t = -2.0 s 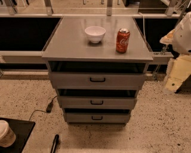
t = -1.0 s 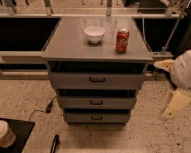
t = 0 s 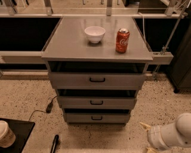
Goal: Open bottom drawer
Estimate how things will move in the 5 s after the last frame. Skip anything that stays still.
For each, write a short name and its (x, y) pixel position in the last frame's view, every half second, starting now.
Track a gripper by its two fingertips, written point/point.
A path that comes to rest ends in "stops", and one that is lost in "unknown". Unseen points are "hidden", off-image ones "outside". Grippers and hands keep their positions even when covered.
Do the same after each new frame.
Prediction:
robot gripper with yellow fingers: (140, 123)/(140, 152) (132, 127)/(130, 152) (127, 127)/(125, 152) (121, 124)/(117, 150) (115, 121)/(109, 148) (112, 119)/(105, 144) (116, 119)/(106, 139) (115, 113)/(105, 133) (115, 112)/(104, 132) (114, 111)/(103, 130) (115, 110)/(104, 127)

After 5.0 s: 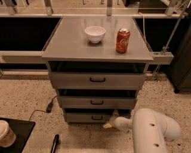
robot gripper with yellow fingers: (115, 110)/(104, 127) (118, 109)/(105, 125) (117, 110)/(104, 126) (115, 110)/(106, 122) (114, 111)/(108, 119) (114, 112)/(108, 119) (113, 113)/(109, 120) (113, 114)/(110, 120) (113, 115)/(110, 121) (113, 117)/(110, 122) (113, 117)/(109, 124)

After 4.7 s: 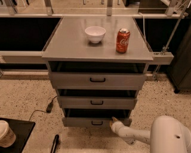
robot gripper with yellow fingers: (113, 117)/(110, 122) (114, 116)/(108, 125) (115, 115)/(106, 128) (117, 113)/(105, 130) (118, 111)/(108, 128) (120, 110)/(109, 126) (122, 110)/(110, 127) (123, 110)/(110, 126) (124, 110)/(110, 125) (123, 110)/(111, 123) (122, 111)/(112, 122)

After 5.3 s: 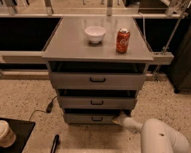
gray drawer with black handle: (97, 117) (97, 117) (97, 117) (97, 118) (97, 118) (97, 118) (97, 120) (97, 120) (97, 120) (97, 121) (98, 123)
robot gripper with yellow fingers: (121, 111)/(113, 121) (120, 111)/(112, 121) (120, 111)/(113, 121) (119, 112)/(113, 121) (118, 113)/(113, 122) (118, 113)/(113, 122) (118, 116)/(113, 125) (119, 116)/(113, 125) (119, 117)/(113, 126) (119, 120)/(115, 128) (120, 124)/(116, 131)

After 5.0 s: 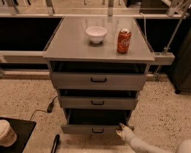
robot gripper with yellow fingers: (120, 124)/(116, 131) (120, 125)/(116, 132) (120, 127)/(116, 134) (120, 128)/(116, 135) (121, 132)/(118, 136) (124, 138)/(122, 140) (128, 143)/(126, 145) (128, 143)/(126, 145) (129, 140)/(122, 148) (136, 136)/(120, 152) (134, 133)/(118, 152)

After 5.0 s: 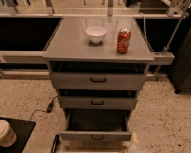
gray drawer with black handle: (98, 126) (98, 126) (98, 126) (98, 126) (98, 126) (98, 126) (98, 126) (98, 126) (98, 127) (97, 130) (97, 130)
robot gripper with yellow fingers: (134, 133)/(118, 152) (128, 125)/(116, 148) (126, 124)/(115, 147) (126, 123)/(115, 146) (126, 122)/(115, 145) (123, 126)/(116, 140) (120, 128)/(116, 137) (120, 130)/(117, 139) (121, 132)/(117, 140) (121, 138)/(116, 147) (121, 139)/(116, 148)

